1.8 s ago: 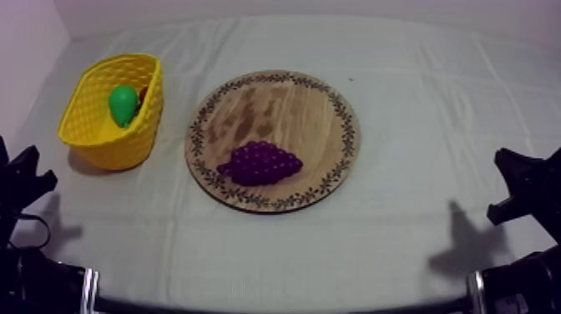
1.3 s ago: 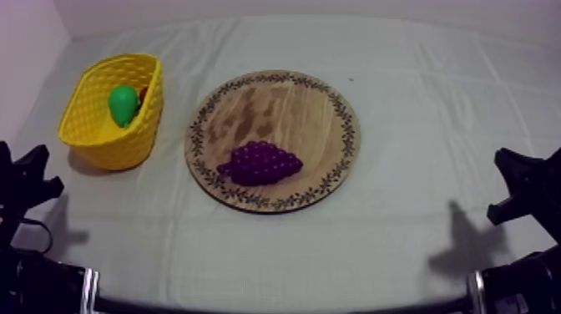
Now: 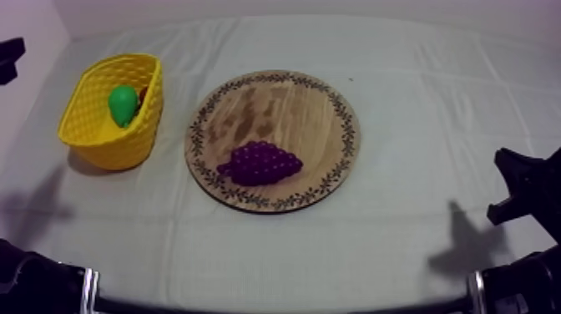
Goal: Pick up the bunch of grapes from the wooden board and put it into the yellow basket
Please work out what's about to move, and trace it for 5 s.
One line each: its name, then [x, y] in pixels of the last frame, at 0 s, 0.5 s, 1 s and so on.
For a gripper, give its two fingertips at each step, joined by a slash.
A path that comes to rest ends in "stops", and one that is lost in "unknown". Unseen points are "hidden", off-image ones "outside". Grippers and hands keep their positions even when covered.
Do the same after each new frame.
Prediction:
robot's left gripper: [25, 52]/[25, 52] outside outside [187, 15]/[187, 15] [204, 47]/[206, 51] [179, 45]/[207, 95] [191, 72]/[217, 131] [219, 106]/[240, 160] [238, 128]/[255, 182] [252, 135]/[269, 187] [258, 139]/[275, 187]

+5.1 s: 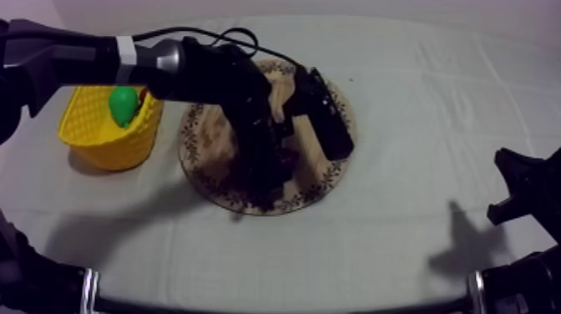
purple bunch of grapes: [262, 167] [253, 166] [246, 165] [241, 163] [236, 160] [227, 151] [189, 121] [133, 79] [108, 90] [104, 123] [114, 126]
round wooden board: [266, 137] [256, 143] [249, 146] stops
robot's left gripper: [259, 141]/[276, 188] [264, 142]/[279, 176] [260, 129]/[278, 161] [233, 132]/[262, 169] [229, 137]/[254, 166] [225, 132]/[250, 160] [190, 110]/[218, 135] [134, 56]/[167, 68] [103, 86]/[134, 91] [88, 86]/[132, 91] [79, 70]/[115, 70]

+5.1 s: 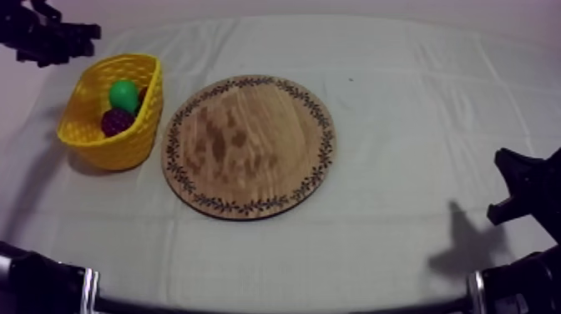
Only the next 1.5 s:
robot's left gripper: [73, 61]/[102, 58] [29, 66]/[33, 65] [26, 125]/[27, 125] [42, 153]/[42, 153]

